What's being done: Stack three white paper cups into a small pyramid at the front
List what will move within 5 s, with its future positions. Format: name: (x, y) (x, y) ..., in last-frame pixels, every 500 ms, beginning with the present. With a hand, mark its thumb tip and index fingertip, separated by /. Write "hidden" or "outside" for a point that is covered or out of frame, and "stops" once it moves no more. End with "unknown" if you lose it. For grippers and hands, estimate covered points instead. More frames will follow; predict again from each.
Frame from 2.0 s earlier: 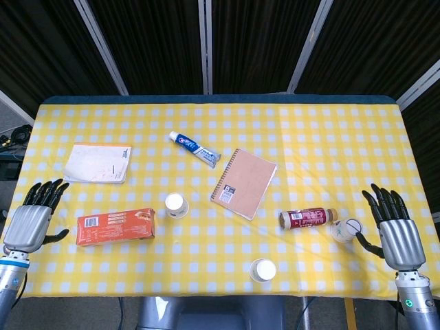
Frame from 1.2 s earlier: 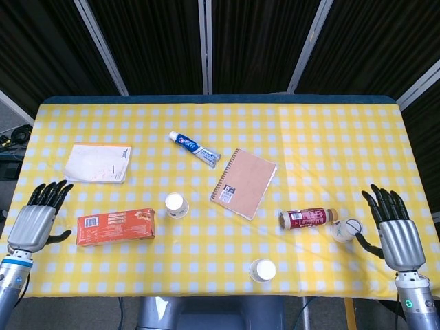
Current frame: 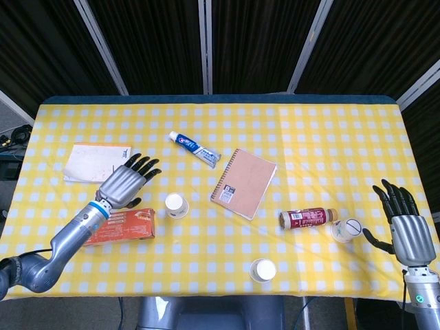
white paper cup: (177, 205) (177, 205) (177, 205) (178, 204) (202, 222) (218, 244) (224, 262) (225, 270) (226, 269) (232, 266) (232, 266)
left robot hand: (140, 199)/(161, 171) (153, 208)/(175, 179) (162, 211)/(183, 184) (167, 208)/(184, 187) (190, 224)/(208, 207) (204, 244)/(226, 231) (210, 261)/(234, 249) (212, 269)/(236, 257) (213, 268)/(239, 256) (205, 260)/(238, 238) (165, 228)/(188, 195)
right robot hand: (364, 230)/(373, 186) (366, 228)/(377, 185) (368, 229)/(379, 185) (369, 229)/(382, 185) (372, 229)/(385, 185) (375, 230)/(391, 185) (378, 230)/(395, 186) (379, 230)/(397, 186) (379, 231)/(398, 186) (377, 233)/(396, 188) (374, 233)/(390, 188)

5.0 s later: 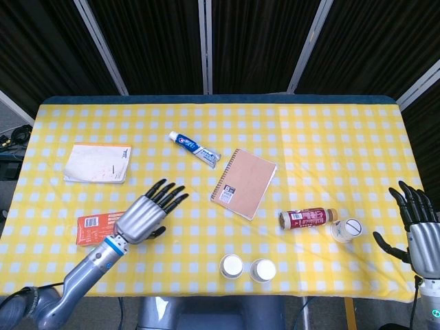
white paper cup with black line: (346, 230) (346, 230) (346, 230) (346, 230) (346, 230) (346, 230) (345, 229) (344, 226) (315, 202) (268, 223) (252, 237)
left robot hand: (165, 228)/(188, 195) (100, 231)/(110, 191) (88, 226)/(92, 186) (86, 226)/(89, 185) (86, 226)/(89, 185) (85, 226)/(88, 184) (84, 225)/(87, 183) (83, 225)/(85, 183) stops
right robot hand: (374, 233)/(390, 188) (364, 240)/(367, 201) (353, 237)/(351, 201) (355, 240)/(352, 206) (355, 241)/(352, 210) (354, 239)/(351, 210) (351, 237)/(349, 213) (347, 234)/(346, 212) (321, 212)/(318, 189) (278, 232)/(267, 210) (263, 246)/(250, 224)

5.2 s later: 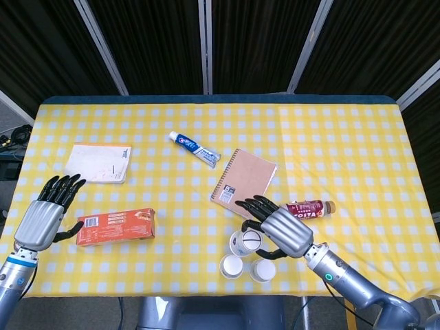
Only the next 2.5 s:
white paper cup with black line: (245, 243) (252, 253) (255, 260) (254, 261) (255, 265) (255, 265)
right robot hand: (257, 251)/(243, 230) (263, 261)/(249, 240) (266, 268)/(251, 247) (265, 270)/(251, 248) (266, 273)/(250, 252) (265, 275)/(246, 250)

